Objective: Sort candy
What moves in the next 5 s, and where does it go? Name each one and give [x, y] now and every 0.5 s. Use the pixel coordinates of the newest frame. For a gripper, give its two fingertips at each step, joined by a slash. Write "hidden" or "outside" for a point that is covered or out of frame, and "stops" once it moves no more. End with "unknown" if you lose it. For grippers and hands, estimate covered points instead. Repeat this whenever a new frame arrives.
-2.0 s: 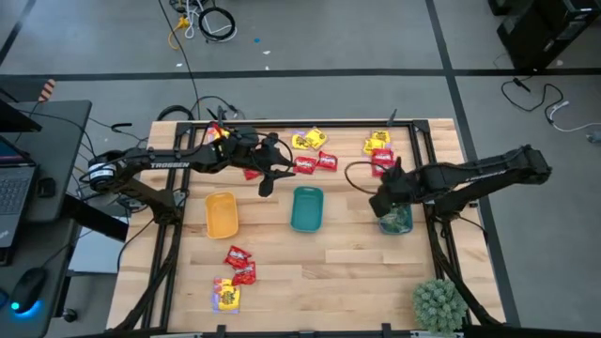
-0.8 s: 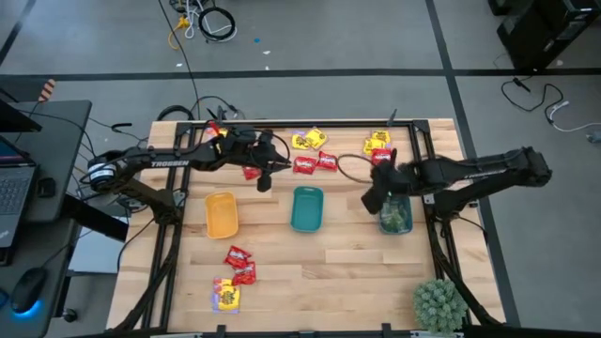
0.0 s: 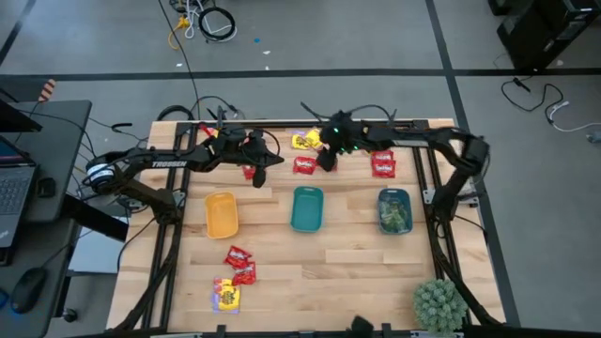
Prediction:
yellow candy packet: [316, 138] [316, 138] hidden hidden [307, 201] stops
robot's left gripper: [284, 160]/[284, 160] [283, 160]/[283, 160] [283, 159]/[283, 159] [280, 149]/[280, 149] [279, 149]/[279, 149] [278, 150]/[278, 150] [278, 151]/[278, 151] [278, 150]/[278, 150] [276, 147]/[276, 147] [274, 152]/[274, 152] [274, 154]/[274, 154]
robot's right gripper: [317, 152]/[323, 143] [312, 143]/[318, 134] [316, 140]/[319, 137] [310, 175]/[311, 171] [308, 203]/[309, 200] [308, 200]/[310, 191] [307, 201]/[308, 200] [308, 200]/[308, 200] [313, 179]/[313, 179] [348, 143]/[350, 142] [359, 142]/[366, 135]

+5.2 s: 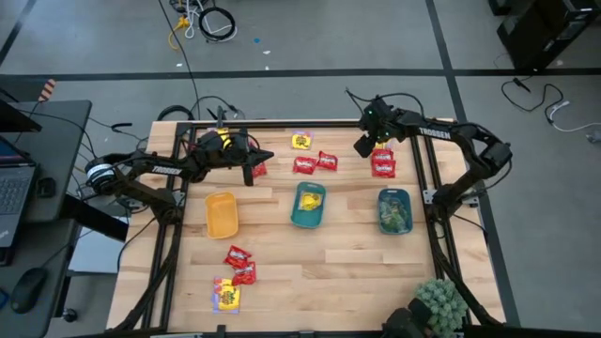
yellow candy packet: [374, 146] hidden hidden [377, 145] [377, 145] [377, 145] [377, 145] hidden [327, 163] [313, 190] [309, 204]
robot's right gripper: [362, 143]/[369, 136] [364, 145]/[369, 139] [367, 144]/[367, 143] [368, 146]/[370, 144] [365, 148]/[369, 145] [355, 145]/[355, 145] [361, 149]/[366, 142] [362, 147]/[362, 146] [324, 168]/[324, 168] [310, 200]/[310, 200] [301, 208]/[303, 207]

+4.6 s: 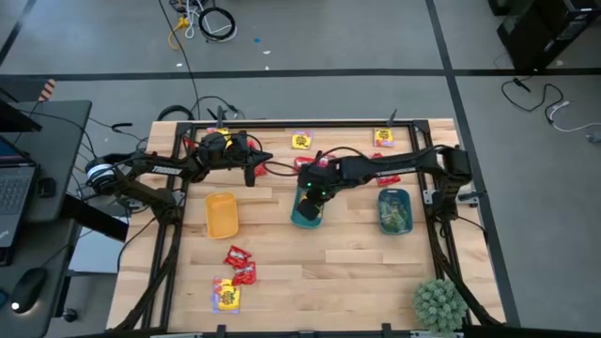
yellow candy packet: [311, 195] [309, 207] [306, 209] stops
yellow candy packet: [383, 138] [383, 138] [383, 138] [383, 138] hidden [383, 138] [383, 138] [383, 138] [383, 138] [376, 139] [371, 141]
robot's right gripper: [309, 202]/[309, 202] [300, 209]/[302, 206] [303, 214]/[303, 213] [301, 201]/[302, 197] [351, 140]/[360, 132] [370, 132]/[381, 129] [367, 133]/[374, 131] [363, 136]/[371, 133] [370, 140]/[376, 138] [363, 142]/[363, 142] [342, 146]/[342, 146]

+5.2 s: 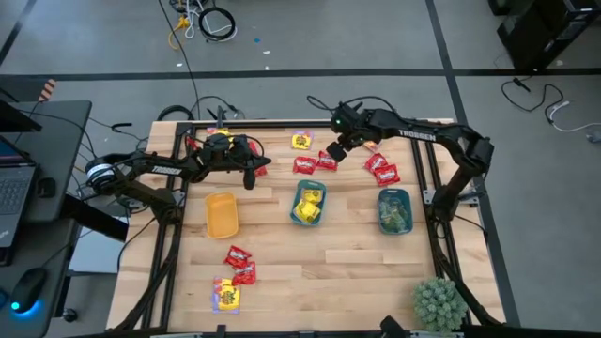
yellow candy packet: [370, 142] [372, 141] [370, 142] hidden hidden [314, 195] stops
robot's left gripper: [271, 160]/[271, 160] [271, 164]/[271, 164] [271, 163]/[271, 163] [270, 161]/[270, 161] [271, 160]/[271, 160] [271, 160]/[271, 160] [271, 162]/[271, 162] [276, 153]/[276, 153] [287, 146]/[287, 146] [292, 143]/[294, 147] [293, 140]/[296, 147]
robot's right gripper: [342, 143]/[344, 142] [354, 142]/[362, 135] [362, 144]/[363, 143] [333, 162]/[333, 162] [306, 192]/[306, 192] [304, 195]/[306, 188] [307, 195]/[307, 194] [304, 190]/[304, 190] [318, 178]/[318, 178] stops

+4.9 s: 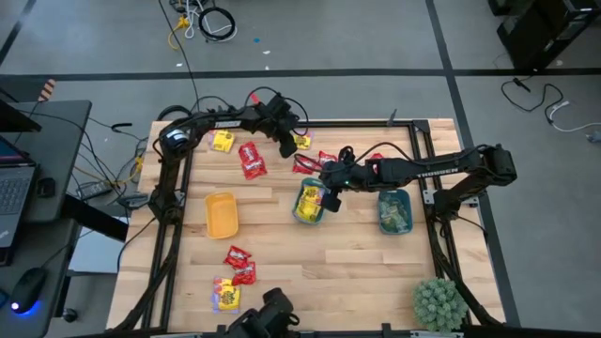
yellow candy packet: [300, 140] [300, 138] [299, 129] [303, 165] [308, 206] stops
robot's left gripper: [293, 138]/[296, 145] [292, 139]/[294, 144] [291, 133]/[291, 134] [294, 163]/[294, 163] [299, 203]/[299, 203] [304, 196]/[304, 196] [310, 190]/[308, 194] [299, 188]/[299, 189] [261, 154]/[261, 154] [232, 135]/[236, 140] [226, 133]/[232, 139]
robot's right gripper: [320, 179]/[320, 179] [320, 179]/[320, 179] [321, 179]/[321, 179] [344, 168]/[344, 168] [346, 170]/[346, 170] [344, 172]/[344, 172] stops

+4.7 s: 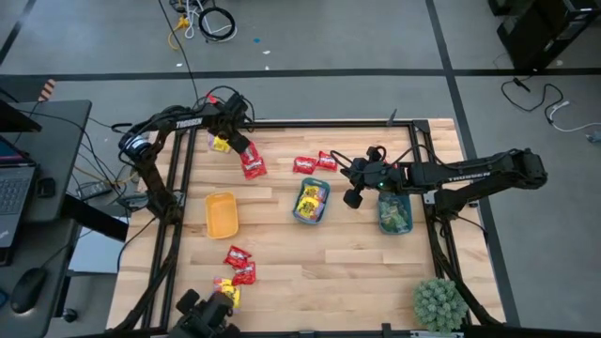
yellow candy packet: [222, 142] [221, 141] [221, 141] [221, 141] [221, 141] [222, 142] hidden hidden [269, 152] [306, 188] [315, 199]
robot's left gripper: [227, 133]/[233, 139] [228, 135]/[231, 137] [230, 139]/[231, 140] [224, 141]/[229, 148] [233, 143]/[233, 143] [231, 143]/[232, 145] [227, 144]/[231, 152] [229, 144]/[230, 144] [272, 159]/[272, 159] [304, 193]/[304, 193] [313, 197]/[313, 197]

